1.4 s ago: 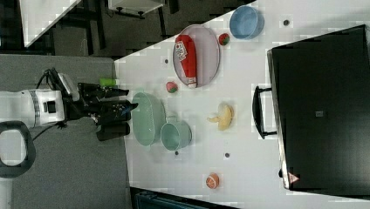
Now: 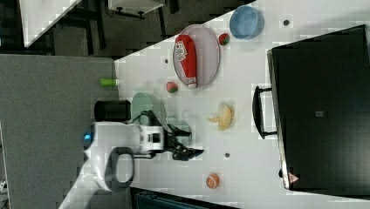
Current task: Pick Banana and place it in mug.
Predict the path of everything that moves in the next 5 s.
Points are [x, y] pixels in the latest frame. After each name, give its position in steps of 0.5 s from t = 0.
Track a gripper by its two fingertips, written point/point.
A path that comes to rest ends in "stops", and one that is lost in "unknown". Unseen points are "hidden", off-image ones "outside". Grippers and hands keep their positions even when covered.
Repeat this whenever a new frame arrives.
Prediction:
black robot gripper: [191, 134]/[203, 151] [209, 134]/[219, 144] [227, 134]/[235, 137] [233, 131]/[240, 129] [222, 124]/[230, 121] [203, 122]/[210, 123] [172, 128]/[179, 131] [149, 138]/[155, 141] [125, 148]/[131, 151] [142, 145]/[146, 149] [136, 141]/[142, 145]

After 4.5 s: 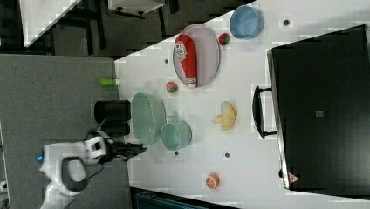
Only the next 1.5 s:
black robot gripper: [142, 145]/[146, 149] [136, 141]/[142, 145] [131, 136]/[137, 142] [125, 132]/[134, 139]

